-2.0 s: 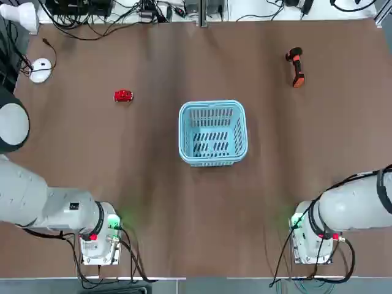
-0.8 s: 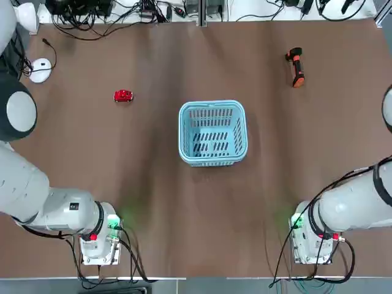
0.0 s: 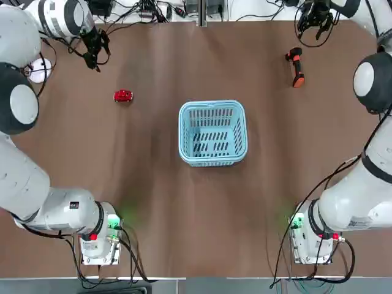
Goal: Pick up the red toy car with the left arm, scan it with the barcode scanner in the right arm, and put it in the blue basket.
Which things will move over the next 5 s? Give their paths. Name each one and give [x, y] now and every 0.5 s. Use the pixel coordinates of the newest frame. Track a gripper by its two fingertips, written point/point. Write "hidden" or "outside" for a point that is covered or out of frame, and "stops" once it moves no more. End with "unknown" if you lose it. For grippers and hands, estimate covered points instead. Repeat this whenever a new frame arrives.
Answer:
red toy car: [123, 96] [123, 96] [123, 96] [123, 96] [123, 96] [124, 96] [126, 92] [132, 64] [141, 34] [154, 26] [165, 24]
black and orange barcode scanner: [296, 66] [296, 66] [296, 66] [296, 66] [296, 66] [296, 66] [295, 67] [295, 67] [295, 66] [288, 59] [279, 54]
left gripper: [99, 72]/[110, 55] [107, 85]/[114, 67] [109, 99]/[115, 81] [113, 103]/[119, 86] [116, 105]/[122, 89] [120, 103]/[124, 88] [123, 97]/[126, 86] [129, 69]/[132, 58] [137, 40]/[140, 28] [149, 32]/[153, 21] [160, 29]/[165, 19]
right gripper: [299, 38]/[317, 39] [292, 48]/[308, 50] [290, 56]/[305, 56] [288, 62]/[302, 63] [288, 68]/[302, 68] [289, 69]/[301, 70] [292, 69]/[299, 70] [292, 70]/[298, 70] [292, 69]/[298, 69] [286, 60]/[293, 61] [277, 54]/[283, 55]

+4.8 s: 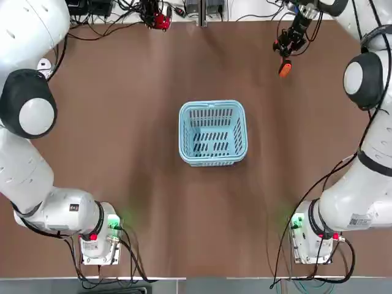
red toy car: [160, 21] [171, 28] [180, 33] [184, 34] [187, 35] [190, 37] [191, 38] [191, 39] [191, 39] [192, 42] [196, 51]
black and orange barcode scanner: [284, 55] [271, 52] [259, 50] [249, 49] [240, 49] [233, 44] [231, 40] [231, 42] [231, 47] [238, 50] [272, 40]
left gripper: [156, 28]/[160, 17] [166, 32]/[171, 22] [175, 36]/[179, 27] [179, 38]/[183, 28] [183, 39]/[186, 29] [186, 41]/[188, 31] [188, 42]/[190, 32] [188, 42]/[190, 32] [188, 43]/[190, 33] [189, 46]/[191, 36] [193, 55]/[195, 45]
right gripper: [282, 56]/[288, 57] [270, 51]/[276, 53] [258, 47]/[265, 50] [249, 47]/[256, 51] [241, 47]/[247, 51] [234, 41]/[241, 46] [232, 38]/[239, 42] [232, 39]/[239, 44] [232, 45]/[238, 49] [238, 49]/[245, 52] [271, 39]/[277, 41]

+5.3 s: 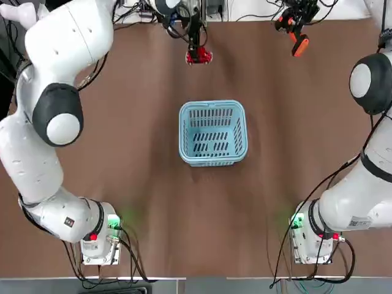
red toy car: [199, 57] [203, 86] [207, 115] [208, 132] [209, 139] [210, 141] [213, 143] stops
black and orange barcode scanner: [292, 34] [297, 38] [301, 42] [301, 51] [298, 62] [298, 67] stops
left gripper: [195, 60]/[197, 50] [199, 90]/[201, 80] [203, 119]/[205, 109] [205, 137]/[207, 126] [206, 143]/[207, 133] [207, 146]/[209, 135] [210, 147]/[213, 136] [212, 147]/[215, 136] stops
right gripper: [290, 32]/[297, 34] [295, 39]/[301, 40] [300, 45]/[306, 47] [299, 55]/[305, 56] [296, 65]/[302, 66] [295, 70]/[302, 70] [295, 70]/[301, 71] [293, 72]/[301, 72] [288, 70]/[302, 71] [294, 48]/[310, 50] [306, 28]/[324, 29]

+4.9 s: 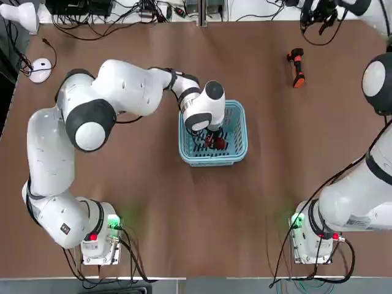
left gripper: [212, 148]/[216, 137] [212, 152]/[216, 135] [212, 149]/[216, 131] [209, 128]/[213, 111] [203, 105]/[207, 91] [171, 64]/[177, 51] outside outside outside outside outside
right gripper: [303, 32]/[320, 34] [317, 11]/[338, 12] outside outside outside outside outside outside outside outside outside

